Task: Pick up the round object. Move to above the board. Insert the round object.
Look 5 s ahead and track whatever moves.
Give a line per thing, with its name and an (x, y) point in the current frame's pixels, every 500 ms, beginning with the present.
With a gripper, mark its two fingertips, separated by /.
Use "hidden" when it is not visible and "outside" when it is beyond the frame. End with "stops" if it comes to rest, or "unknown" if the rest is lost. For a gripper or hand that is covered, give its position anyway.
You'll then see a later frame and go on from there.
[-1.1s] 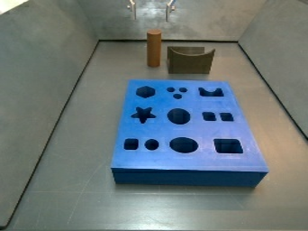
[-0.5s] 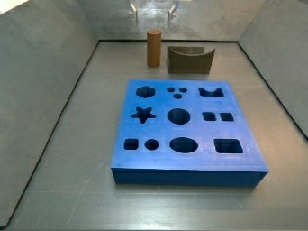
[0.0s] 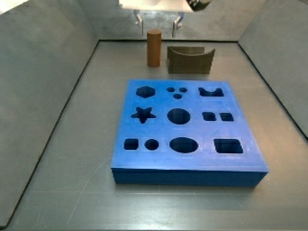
brown cylinder: (154, 48) (155, 48) (156, 48) (157, 49) (152, 44) (144, 36) (135, 25) (129, 7) (131, 9) (140, 26) (147, 37)
gripper: (173, 37)/(145, 36) (170, 48)/(143, 46) (165, 48)/(149, 47) (165, 50)/(152, 49) (164, 48)/(152, 47) (155, 43)/(142, 42) (143, 24)/(128, 23) outside (142, 9)/(123, 7) (155, 31)/(132, 29) (161, 37)/(137, 36)

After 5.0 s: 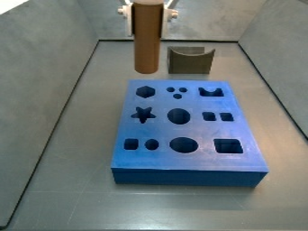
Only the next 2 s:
brown cylinder: (147, 37) (164, 54) (181, 72) (189, 85) (185, 90)
gripper: (161, 37)/(137, 36) (180, 59)/(156, 58) (199, 74)/(176, 74) (204, 84)/(181, 83) (197, 92)/(175, 91)

